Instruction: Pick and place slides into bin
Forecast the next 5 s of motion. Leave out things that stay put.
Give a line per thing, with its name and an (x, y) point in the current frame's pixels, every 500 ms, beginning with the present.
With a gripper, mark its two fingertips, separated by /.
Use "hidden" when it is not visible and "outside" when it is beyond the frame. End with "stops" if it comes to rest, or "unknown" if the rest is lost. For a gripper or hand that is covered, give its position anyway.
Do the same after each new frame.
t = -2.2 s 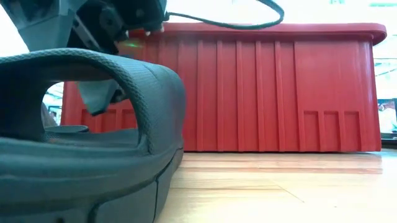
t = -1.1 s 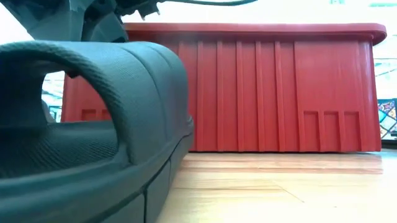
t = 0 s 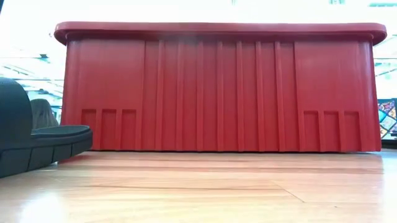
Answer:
left gripper: outside outside (194, 20)/(197, 19) (198, 34)/(202, 33) (200, 40)/(204, 39) (202, 42)/(205, 41) (202, 44)/(206, 43) (204, 45)/(208, 44) (201, 39)/(214, 35) (198, 32)/(211, 28) outside
right gripper: outside outside (274, 10)/(279, 9) (247, 24)/(258, 26) (230, 34)/(242, 37) (222, 41)/(230, 43) (222, 46)/(226, 47) (225, 48)/(229, 50) (239, 55)/(243, 56) (270, 75)/(274, 76) (278, 93)/(282, 95)

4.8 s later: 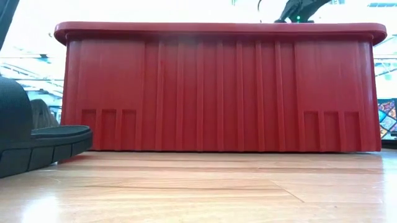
right gripper: (278, 89)/(282, 90) (277, 99)/(282, 101) (277, 109)/(282, 111) (275, 105)/(284, 106) (273, 97)/(286, 99) (271, 89)/(289, 91) outside outside outside outside outside

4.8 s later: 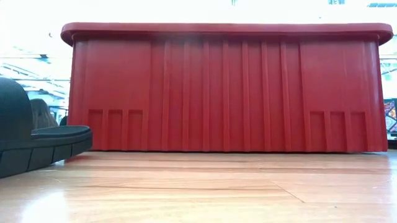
left gripper: outside outside outside outside (0, 103)/(0, 108) (0, 118)/(0, 121) outside outside outside (194, 52)/(200, 52) (201, 73)/(206, 73)

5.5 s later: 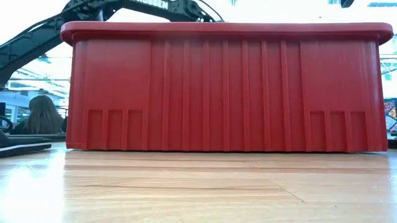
left gripper: (210, 99)/(215, 99) (206, 112)/(211, 112) (204, 115)/(210, 115) (206, 110)/(212, 110) (206, 106)/(213, 106) (208, 103)/(214, 103) (205, 109)/(212, 109) (201, 115)/(212, 114) (201, 107)/(218, 105) (205, 80)/(222, 77) (206, 40)/(223, 36)

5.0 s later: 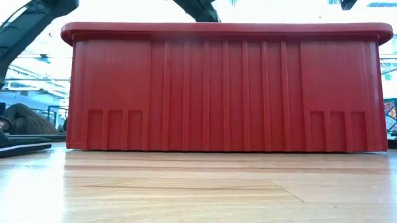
left gripper: (206, 40)/(223, 36) outside outside (96, 4)/(155, 9) (86, 0)/(143, 6) (82, 0)/(139, 8) (81, 0)/(138, 10) stops
right gripper: (344, 10)/(349, 9) (340, 9)/(344, 9) outside outside (245, 43)/(265, 48) (240, 68)/(259, 71) (237, 94)/(254, 96) (236, 109)/(252, 110) (237, 111)/(249, 113) (238, 110)/(249, 112) (240, 108)/(250, 110)

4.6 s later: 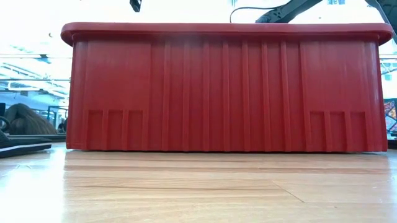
right gripper: (239, 110)/(249, 112) (240, 108)/(251, 110) (242, 97)/(254, 99) (237, 62)/(246, 63) (231, 27)/(239, 27) outside outside outside outside outside (302, 4)/(306, 4)

